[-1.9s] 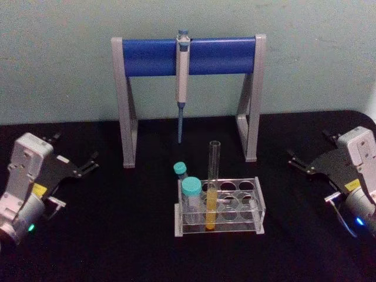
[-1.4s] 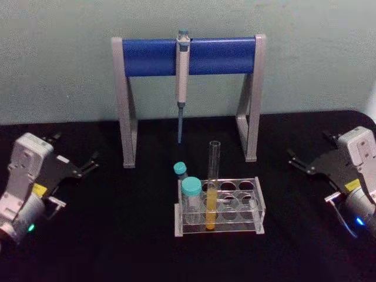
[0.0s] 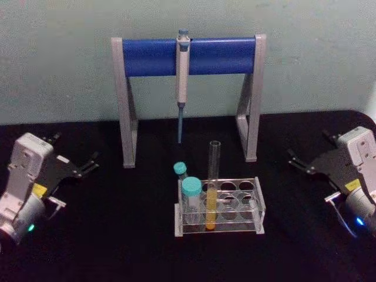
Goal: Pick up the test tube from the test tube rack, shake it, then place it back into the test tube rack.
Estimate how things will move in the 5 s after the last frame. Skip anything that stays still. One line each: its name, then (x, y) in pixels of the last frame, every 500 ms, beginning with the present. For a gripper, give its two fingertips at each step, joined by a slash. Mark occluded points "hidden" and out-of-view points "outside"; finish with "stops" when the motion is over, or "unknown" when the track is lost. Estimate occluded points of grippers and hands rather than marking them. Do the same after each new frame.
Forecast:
robot's right gripper: (292, 151)/(325, 132) (292, 151)/(325, 132) (292, 151)/(325, 132) (292, 151)/(325, 132) (292, 151)/(325, 132) (289, 153)/(323, 134) (265, 164)/(297, 144) (236, 177)/(264, 156) (215, 179)/(241, 158) (204, 172)/(228, 153) (201, 175)/(226, 157)

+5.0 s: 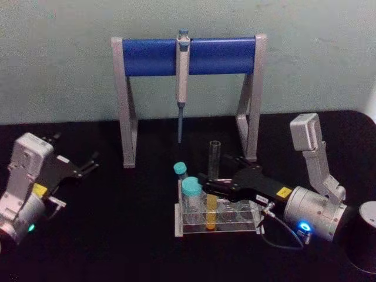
glass test tube with orange liquid: (213, 185) (213, 185) (213, 185) (214, 184) (215, 184) (215, 183) (214, 181) (216, 168) (221, 144) (227, 127) (223, 133)
robot's right gripper: (201, 175)/(226, 157) (202, 176)/(226, 157) (205, 172)/(222, 159) (212, 168)/(218, 163) (212, 168)/(218, 163) (211, 167)/(217, 162) (210, 168)/(216, 162) (212, 157)/(218, 151) (219, 129)/(226, 123) (225, 112)/(232, 107) (241, 115)/(248, 110)

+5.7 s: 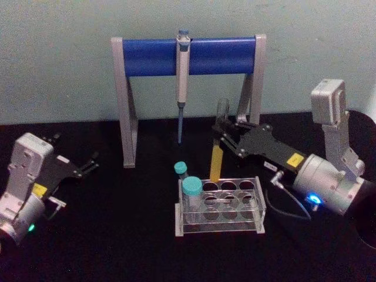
glass test tube with orange liquid: (219, 140) (229, 135) (240, 129) (227, 135) (224, 133) (232, 126) (239, 127) (241, 135) (232, 151) (224, 141) (230, 130)
robot's right gripper: (216, 126)/(223, 121) (227, 114)/(234, 109) (238, 117)/(245, 112) (222, 136)/(229, 130) (222, 116)/(229, 111) (231, 112)/(238, 108) (235, 112)/(242, 108) (249, 125)/(256, 120) (232, 140)/(239, 135) (220, 128)/(227, 122) (228, 114)/(235, 109)

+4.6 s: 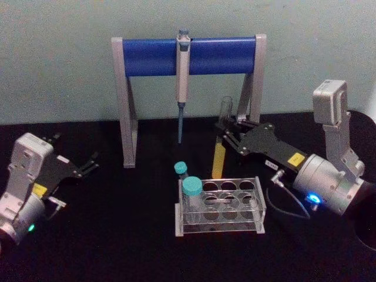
glass test tube with orange liquid: (222, 137) (231, 129) (233, 127) (230, 130) (225, 145) (220, 162) (218, 166) (216, 171) (214, 177) (214, 183) (214, 186)
robot's right gripper: (220, 124)/(226, 119) (230, 114)/(237, 109) (231, 114)/(238, 109) (228, 117)/(235, 111) (222, 133)/(228, 126) (217, 150)/(222, 142) (216, 153)/(221, 146) (212, 159)/(217, 152) (211, 166)/(216, 159) (211, 171)/(217, 164) (210, 175)/(215, 169)

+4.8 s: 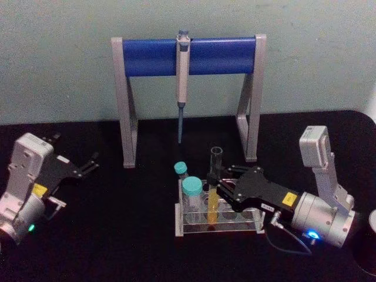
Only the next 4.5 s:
robot's right gripper: (211, 174)/(216, 167) (210, 177)/(216, 171) (211, 177)/(216, 170) (204, 182)/(219, 165) (202, 187)/(223, 161) (217, 149)/(244, 123) (277, 120)/(315, 108) (279, 162)/(315, 154) (274, 181)/(309, 172) (274, 181)/(309, 172)

